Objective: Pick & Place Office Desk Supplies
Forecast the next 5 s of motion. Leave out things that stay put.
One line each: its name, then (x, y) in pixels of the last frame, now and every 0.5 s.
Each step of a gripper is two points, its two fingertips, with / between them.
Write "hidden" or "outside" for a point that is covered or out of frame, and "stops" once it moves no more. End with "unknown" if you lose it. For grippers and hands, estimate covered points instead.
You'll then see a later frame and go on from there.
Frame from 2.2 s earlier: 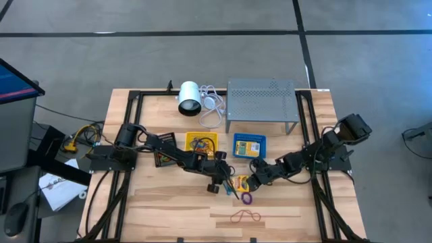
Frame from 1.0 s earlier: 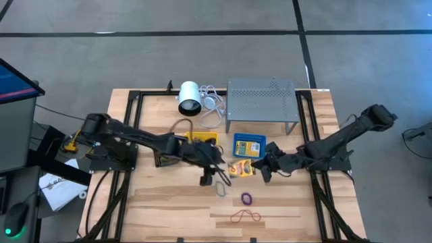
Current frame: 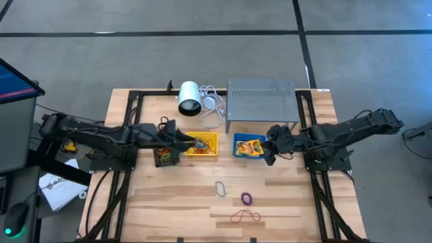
yellow printed packet: (250, 148) (248, 147) (246, 142) (247, 140) (246, 144) (244, 149) stops
robot's left gripper: (196, 139)/(196, 144) (201, 138)/(201, 142) (203, 138)/(203, 142) (203, 138)/(203, 142) (203, 138)/(203, 142) (203, 138)/(203, 142) (203, 138)/(203, 142) (203, 145)/(202, 150) (202, 148)/(201, 153) stops
robot's right gripper: (261, 145)/(261, 145) (260, 143)/(260, 143) (254, 137)/(254, 137) (257, 135)/(257, 135) (254, 140)/(254, 140) (255, 145)/(255, 145) (249, 149)/(255, 142) (247, 152)/(253, 144) (245, 179)/(247, 172) (247, 195)/(249, 188) (247, 195)/(250, 187)

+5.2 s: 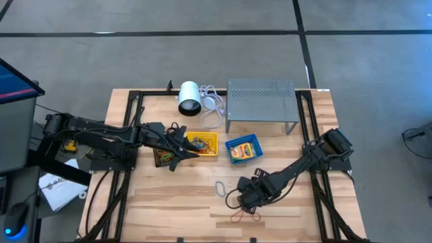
robot's left gripper: (201, 151)/(200, 156) (200, 152)/(199, 156) (200, 152)/(199, 156) (200, 152)/(199, 156) (200, 152)/(199, 156) (200, 151)/(200, 156) (202, 144)/(202, 149) (213, 151)/(212, 157) (215, 143)/(213, 152) (216, 145)/(214, 153) (215, 148)/(215, 149)
robot's right gripper: (247, 195)/(250, 187) (246, 195)/(250, 188) (247, 198)/(251, 190) (249, 194)/(251, 190) (249, 191)/(249, 191) (254, 183)/(254, 183) (244, 169)/(244, 169) (233, 149)/(233, 149) (222, 146)/(222, 146) (217, 144)/(217, 144) (215, 144)/(215, 144)

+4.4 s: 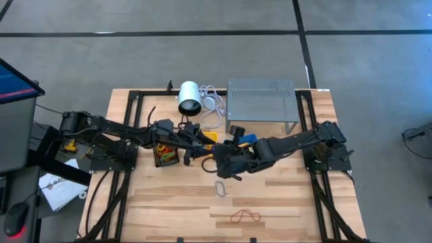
purple hair tie: hidden hidden hidden hidden (184, 140) (173, 146) (166, 148) hidden hidden hidden hidden
robot's left gripper: (216, 144)/(214, 153) (215, 148)/(214, 150) (215, 148)/(215, 149) (213, 145)/(213, 145) (181, 139)/(181, 139) (171, 148)/(171, 148) (164, 149)/(164, 149) (163, 148)/(165, 151) (165, 144)/(169, 153) (199, 157)/(197, 166) (206, 171)/(201, 179)
robot's right gripper: (218, 144)/(218, 144) (215, 144)/(215, 144) (214, 145)/(215, 141) (219, 147)/(224, 134) (251, 134)/(259, 124) (262, 140)/(268, 132) (258, 142)/(263, 134) (257, 143)/(261, 136) (257, 145)/(261, 139) stops

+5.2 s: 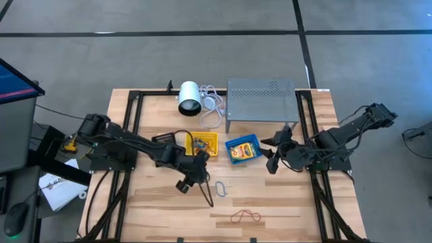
grey-blue rubber band: (221, 189) (221, 189) (221, 189) (221, 189) (221, 189) (221, 189) (220, 189) (220, 188) (218, 182) (212, 168) (206, 154)
robot's left gripper: (206, 174)/(201, 182) (214, 183)/(209, 189) (219, 186)/(213, 192) (217, 190)/(215, 192) (217, 188)/(216, 189) (218, 186)/(214, 189) (216, 188)/(215, 188) (215, 187)/(215, 187) (215, 183)/(215, 183) (215, 166)/(215, 166) (204, 140)/(204, 140)
robot's right gripper: (257, 148)/(260, 142) (257, 150)/(260, 143) (252, 154)/(256, 147) (249, 158)/(253, 151) (248, 162)/(252, 154) (247, 162)/(250, 155) stops

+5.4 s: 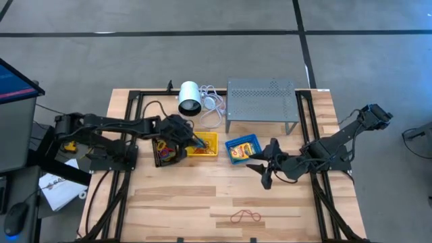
robot's left gripper: (197, 145)/(197, 145) (197, 150)/(197, 150) (197, 145)/(197, 147) (197, 141)/(198, 147) (200, 137)/(200, 144) (201, 152)/(199, 161) (204, 161)/(202, 169) stops
robot's right gripper: (247, 165)/(249, 157) (247, 168)/(249, 160) (247, 168)/(249, 161) (248, 169)/(249, 161) (253, 172)/(254, 163) (255, 187)/(256, 178) (249, 214)/(251, 205) (248, 218)/(252, 208) (246, 216)/(250, 206) (247, 215)/(251, 205) (250, 210)/(251, 209)

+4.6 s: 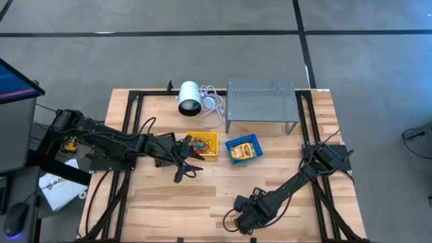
red rubber band: (246, 216) (244, 215) (244, 213) (248, 196) (245, 172) (227, 157) (219, 151) (210, 148) (202, 146) stops
robot's left gripper: (205, 160)/(203, 169) (205, 160)/(203, 169) (205, 160)/(203, 169) (206, 160)/(204, 169) (209, 154)/(207, 164) (210, 145)/(209, 154) (211, 143)/(209, 155) (212, 141)/(210, 155) (211, 139)/(210, 151) (211, 145)/(211, 148) (210, 149)/(210, 149)
robot's right gripper: (248, 215)/(252, 206) (250, 210)/(251, 210) (254, 206)/(254, 206) (252, 191)/(252, 191) (251, 165)/(251, 165) (234, 151)/(234, 151) (222, 147)/(222, 147) (216, 143)/(216, 143) (204, 145)/(204, 145) stops

